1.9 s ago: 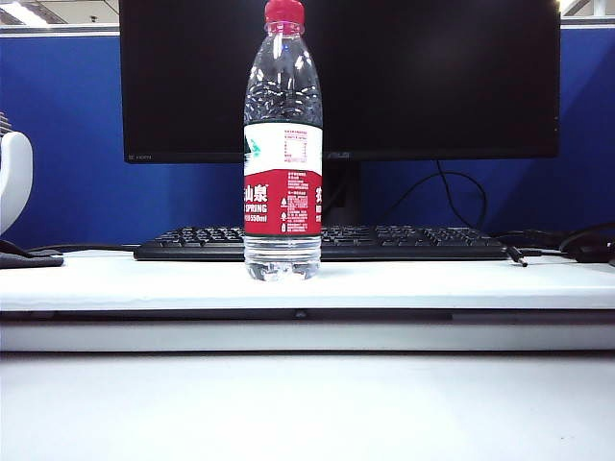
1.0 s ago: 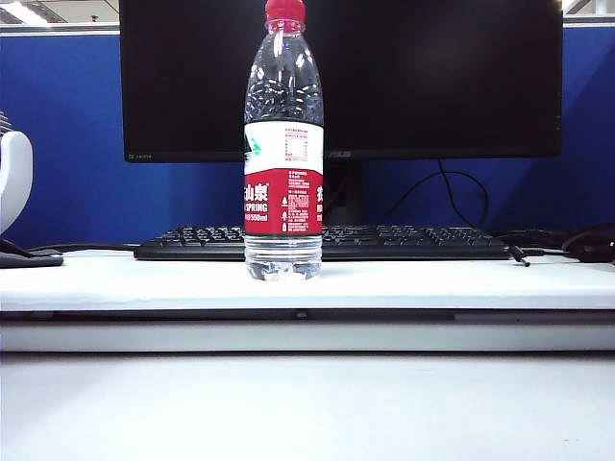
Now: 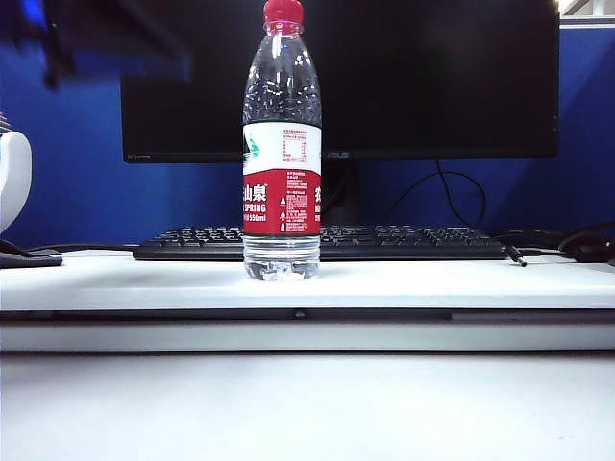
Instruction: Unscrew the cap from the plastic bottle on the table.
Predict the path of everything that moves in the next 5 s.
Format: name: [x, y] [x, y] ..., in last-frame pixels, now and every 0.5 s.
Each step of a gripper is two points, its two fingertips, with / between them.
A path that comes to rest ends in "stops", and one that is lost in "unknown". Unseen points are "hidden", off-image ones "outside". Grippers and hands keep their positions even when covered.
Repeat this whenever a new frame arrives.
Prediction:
robot's left gripper: [180, 28]/[181, 24] [220, 122]/[229, 104] [233, 151]/[249, 137] [284, 170]/[305, 155] [308, 182]/[343, 171] [310, 156]/[340, 142] [312, 155]/[338, 143] [313, 154]/[335, 144] stops
robot's right gripper: outside outside outside outside outside outside outside outside outside outside/[319, 9] outside/[299, 17]

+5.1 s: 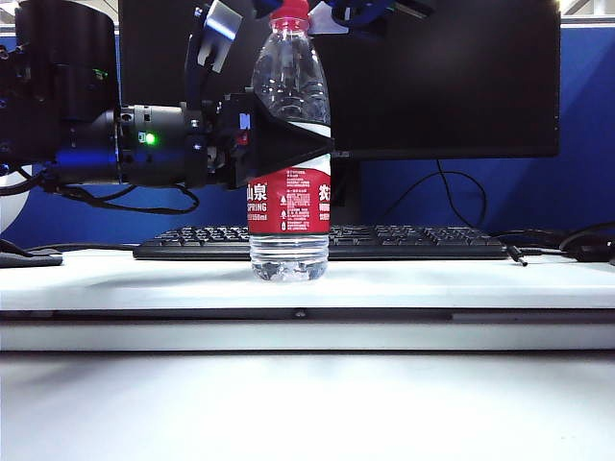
robot's left gripper: [318, 153]/[338, 142] [318, 154]/[338, 143] [318, 154]/[338, 144] [320, 154]/[340, 145] [322, 153]/[341, 145] [316, 156]/[338, 147] [323, 155]/[345, 146] [332, 153]/[355, 144] [338, 152]/[361, 142] stops
robot's right gripper: outside/[298, 17] [261, 1]/[292, 14] outside/[278, 14] outside/[287, 14] outside/[279, 12] outside/[306, 9] outside outside outside outside outside

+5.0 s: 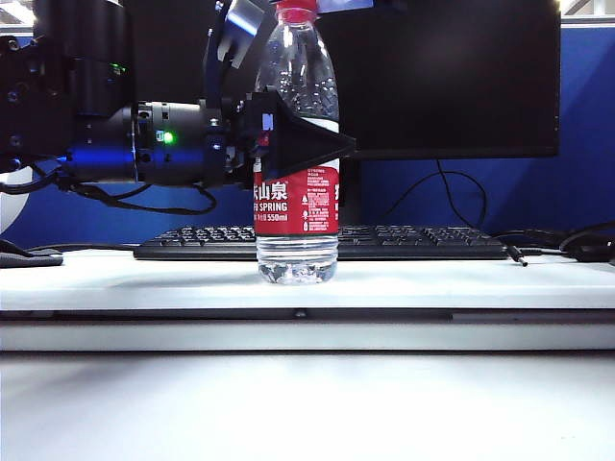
clear plastic water bottle with red cap and label: [297, 144] [304, 144] [309, 143] [306, 144] [305, 144] [300, 144] [299, 144] [299, 144] [305, 143] stops
robot's right gripper: outside outside outside outside outside outside/[334, 6] outside outside outside outside outside

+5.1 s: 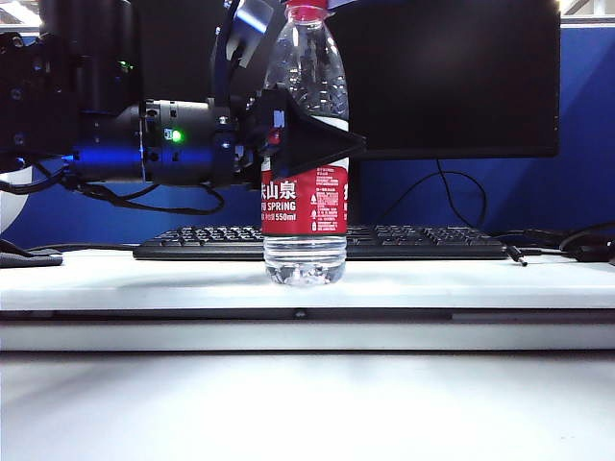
robot's right gripper: outside outside outside outside/[318, 7] outside outside outside outside/[313, 47] outside outside outside

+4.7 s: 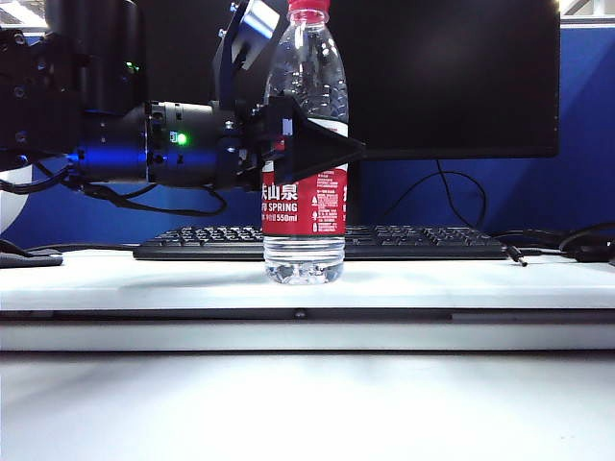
robot's right gripper: outside outside outside outside outside outside outside outside outside outside outside/[325, 1]

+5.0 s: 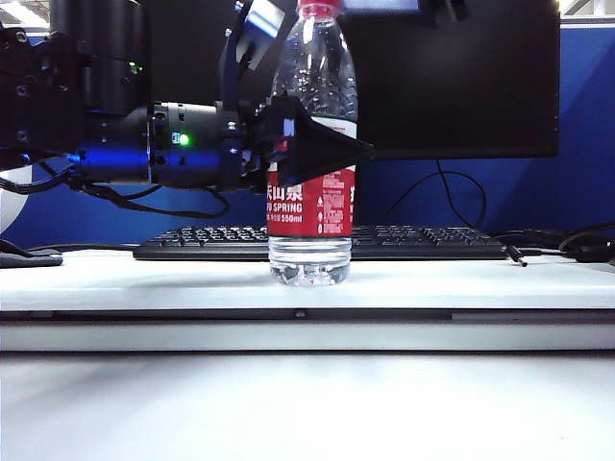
robot's right gripper: outside/[325, 1] [335, 0]/[361, 33] outside outside outside outside outside outside outside outside outside

